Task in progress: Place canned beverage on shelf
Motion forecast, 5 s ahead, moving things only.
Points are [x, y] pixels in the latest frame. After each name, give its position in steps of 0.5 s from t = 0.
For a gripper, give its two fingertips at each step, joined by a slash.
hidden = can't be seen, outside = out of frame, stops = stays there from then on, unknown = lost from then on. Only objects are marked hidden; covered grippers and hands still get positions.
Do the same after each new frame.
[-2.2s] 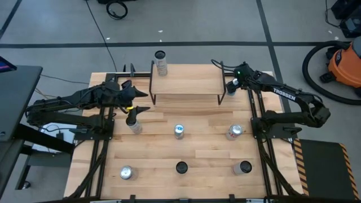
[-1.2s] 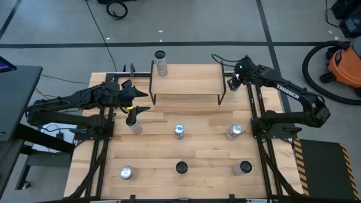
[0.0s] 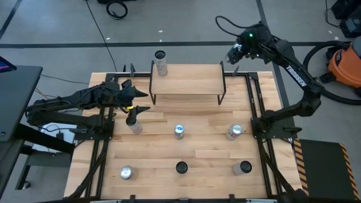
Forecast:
blue beverage can: [232, 56] [222, 62] [214, 67] stops
robot's right gripper: [231, 51]/[239, 47] [217, 59]/[225, 53] [212, 64]/[219, 58] [212, 65]/[219, 59] [211, 67]/[218, 60] [211, 67]/[218, 59] [210, 64]/[218, 54] [211, 61]/[220, 51] [212, 63]/[221, 52] [219, 71]/[229, 59] [219, 87]/[227, 77]

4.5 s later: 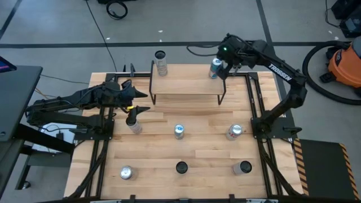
robot's left gripper: [148, 96]/[150, 108] [148, 96]/[150, 108] [148, 97]/[150, 108] [147, 98]/[149, 109] [148, 102]/[149, 113] stops
robot's right gripper: [219, 71]/[229, 59] [219, 87]/[227, 77] [222, 99]/[233, 90] [224, 115]/[236, 107] [228, 126]/[242, 120] [228, 132]/[242, 125] [231, 136]/[246, 129] [235, 135]/[250, 129] [231, 134]/[245, 128] [231, 135]/[243, 129] [232, 134]/[242, 130]

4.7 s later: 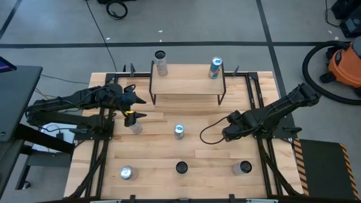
silver and red soda can: hidden hidden [223, 121] [212, 112] [205, 93] [201, 77] [199, 72] [199, 74] stops
robot's right gripper: [232, 135]/[242, 130] [232, 134]/[241, 129] [225, 124]/[234, 119] [212, 113]/[219, 106] [203, 93]/[209, 85] [202, 77]/[207, 69] [199, 73]/[204, 65] [199, 77]/[204, 69] [199, 78]/[204, 68] [197, 78]/[203, 68] [197, 75]/[203, 64]

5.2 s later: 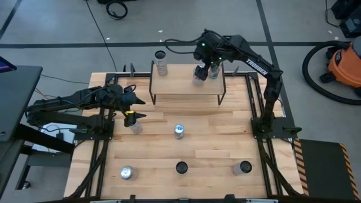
robot's left gripper: [146, 104]/[147, 115] [145, 104]/[146, 115] [145, 104]/[146, 115] [145, 104]/[146, 115] [145, 104]/[146, 115] [145, 104]/[146, 115] [144, 103]/[147, 113] [137, 107]/[143, 114] [131, 111]/[137, 117] [128, 112]/[135, 118] [128, 116]/[135, 123]
robot's right gripper: [196, 72]/[202, 61] [197, 82]/[202, 72] [199, 83]/[201, 79] [199, 81]/[200, 78] [199, 77]/[200, 74] [197, 80]/[199, 77] [194, 87]/[196, 83] stops

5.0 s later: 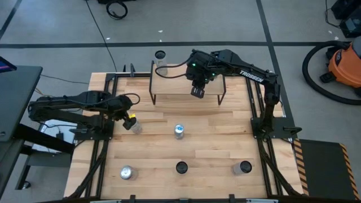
tall white can with black top: [134, 125] [134, 125] [134, 126] [135, 126] [135, 126] [136, 126] [136, 126] [137, 126] [139, 123] [144, 111] [153, 92]
robot's left gripper: [128, 116]/[135, 123] [129, 117]/[136, 124] [130, 119]/[136, 127] [130, 119]/[136, 127] [133, 119]/[140, 127] [134, 119]/[140, 127] [134, 118]/[140, 127] [134, 119]/[139, 127] [135, 119]/[140, 126] [139, 104]/[144, 111] [146, 85]/[151, 93]

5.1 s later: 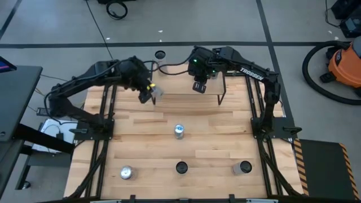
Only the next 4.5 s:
tall white can with black top: [155, 89] [165, 73] [163, 74] [165, 78] stops
robot's left gripper: [148, 82]/[153, 90] [159, 66]/[163, 75] [158, 67]/[163, 75] [160, 72]/[165, 80] [160, 71]/[164, 79] [159, 71]/[164, 80] [160, 69]/[165, 79] [154, 66]/[159, 76] [150, 65]/[156, 75] [150, 65]/[156, 75]
robot's right gripper: [195, 80]/[196, 76] [199, 76]/[200, 72] [201, 77]/[203, 73] [201, 77]/[203, 74] [202, 77]/[203, 74] [202, 77]/[203, 74] [201, 77]/[203, 74] [192, 76]/[193, 72] [188, 75]/[189, 71] [191, 76]/[194, 72]

